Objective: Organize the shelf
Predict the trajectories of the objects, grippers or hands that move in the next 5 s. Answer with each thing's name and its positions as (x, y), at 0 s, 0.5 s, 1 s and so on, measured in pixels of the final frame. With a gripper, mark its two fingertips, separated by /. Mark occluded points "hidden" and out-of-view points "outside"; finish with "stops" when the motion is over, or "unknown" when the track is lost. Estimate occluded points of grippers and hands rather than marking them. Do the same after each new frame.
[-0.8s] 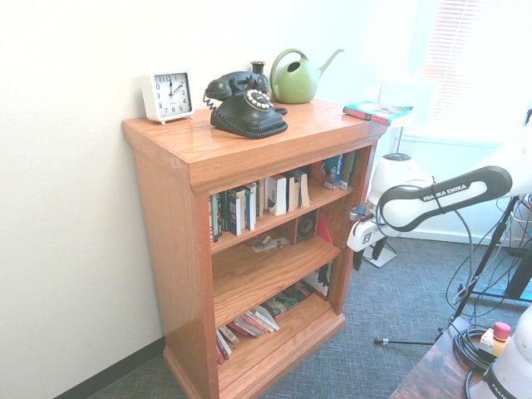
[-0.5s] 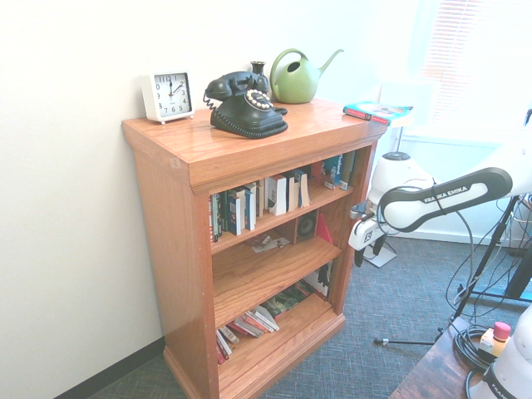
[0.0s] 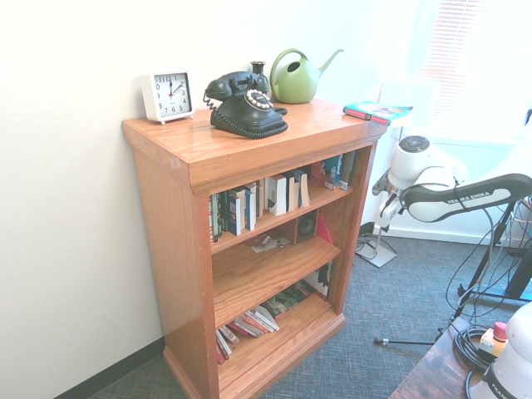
teal and red book: (378, 112) (378, 112) (378, 112) (378, 112) (378, 112) (378, 112) (378, 112) (378, 111) (383, 107) (393, 103) (412, 106)
robot gripper: (380, 233)/(385, 216) (411, 182)/(420, 158) (406, 160)/(413, 135) (400, 137)/(406, 111) (394, 131)/(400, 104) (389, 128)/(394, 102) (385, 124)/(390, 105) (386, 118)/(388, 110) (392, 113)/(394, 107) (402, 108)/(405, 103) (420, 110)/(424, 106)

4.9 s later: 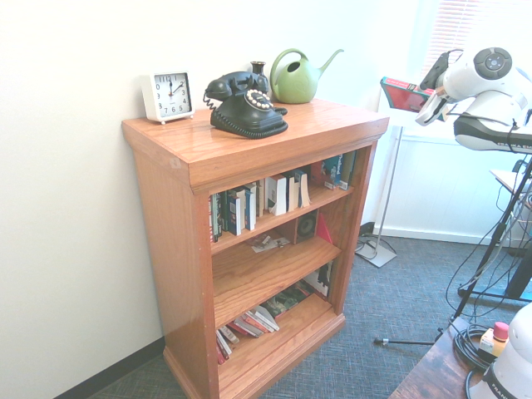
teal and red book: (411, 98) (416, 135) (404, 160) (381, 177) (357, 193) (339, 194) (332, 193) (329, 193) (325, 192) (319, 187) (315, 185)
robot gripper: (419, 102)/(423, 98) (423, 140)/(428, 137) (410, 165)/(415, 162) (386, 182)/(391, 179) (361, 199)/(366, 195) (343, 200)/(348, 197) (335, 198)/(340, 195) (330, 199)/(335, 196) (325, 197)/(329, 194) (318, 190)/(323, 187) (314, 185)/(319, 182)

